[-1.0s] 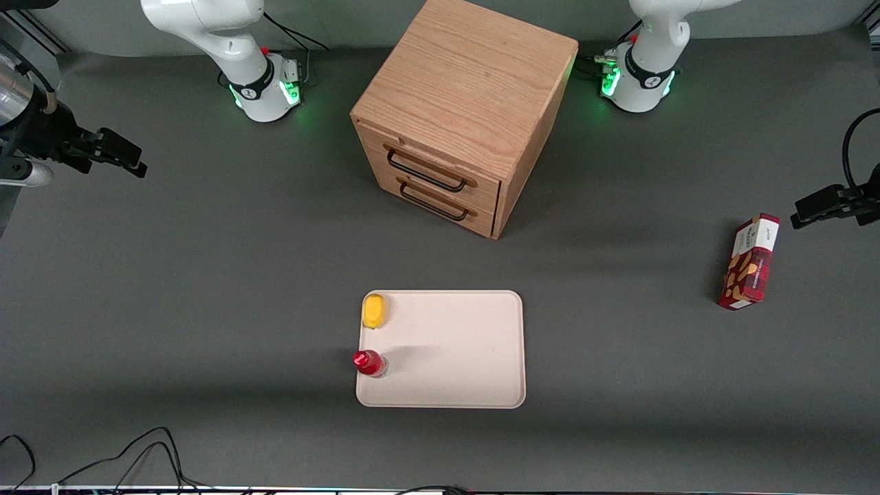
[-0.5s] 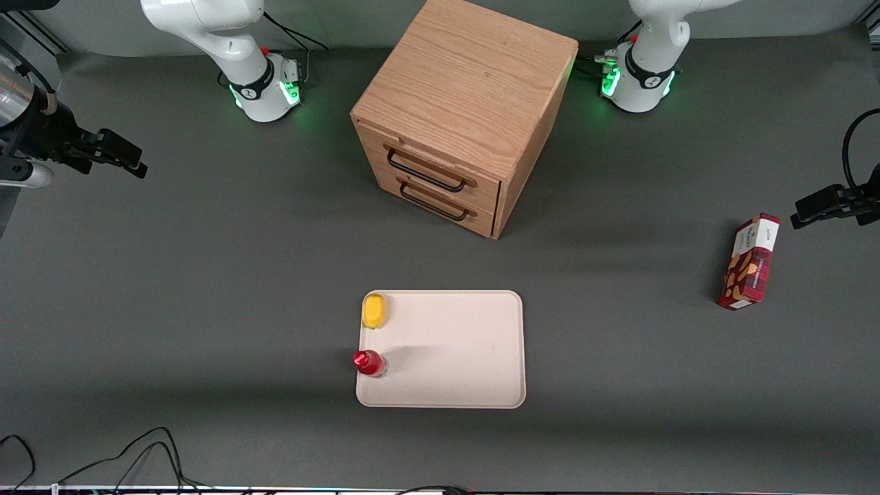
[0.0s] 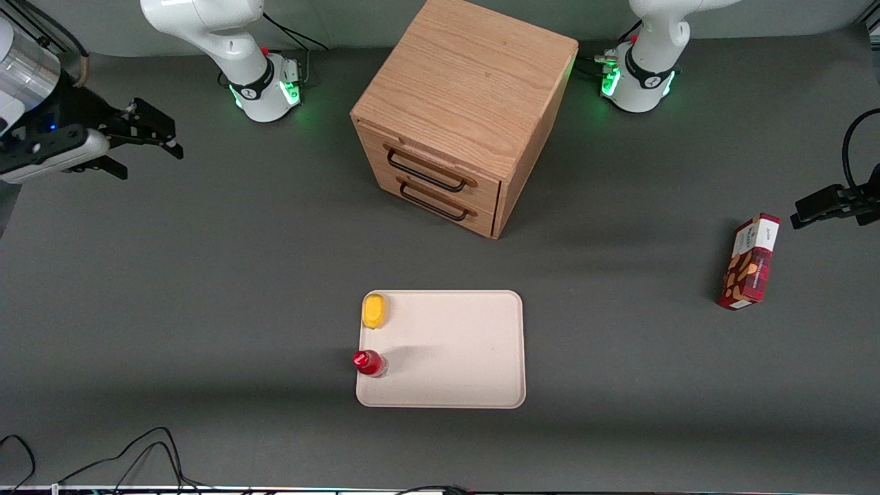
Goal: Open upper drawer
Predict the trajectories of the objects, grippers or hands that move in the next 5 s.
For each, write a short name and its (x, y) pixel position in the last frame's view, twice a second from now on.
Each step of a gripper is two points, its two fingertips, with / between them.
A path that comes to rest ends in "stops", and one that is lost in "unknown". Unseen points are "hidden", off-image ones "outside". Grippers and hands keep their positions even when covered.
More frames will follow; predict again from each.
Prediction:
wooden upper drawer with black handle: (452, 124) (452, 124) (452, 124) (452, 124) (452, 124) (452, 124) (444, 139) (436, 154) (428, 169) (418, 186) (407, 205)
gripper: (129, 175)/(180, 156) (235, 181)/(271, 141) (347, 193)/(369, 150) (394, 216)/(411, 177) (408, 209)/(424, 169) (413, 211)/(429, 173) (410, 229)/(427, 192) (395, 254)/(414, 218) (383, 268)/(402, 233) (373, 282)/(393, 248) (353, 305)/(376, 271)

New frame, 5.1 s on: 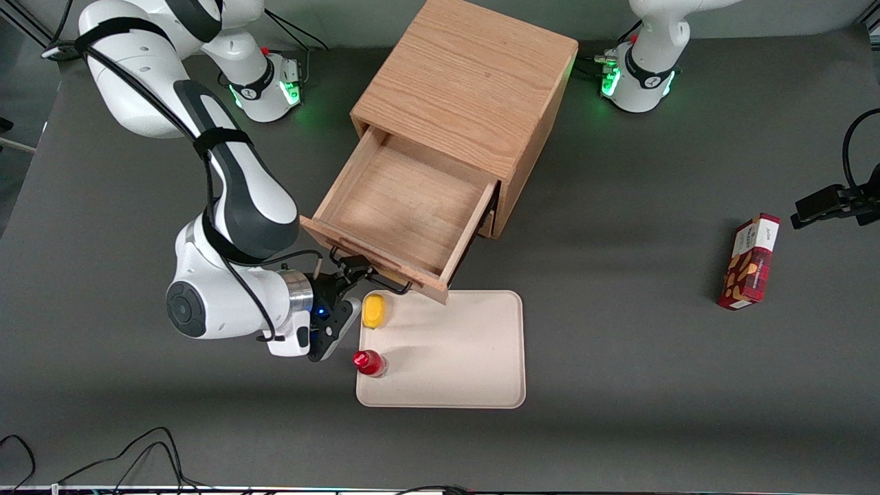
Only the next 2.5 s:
gripper: (352, 308)/(375, 274) (342, 317)/(365, 282) (311, 315)/(339, 274) (210, 263)/(260, 223) (140, 137)/(197, 118) (156, 169)/(203, 159)

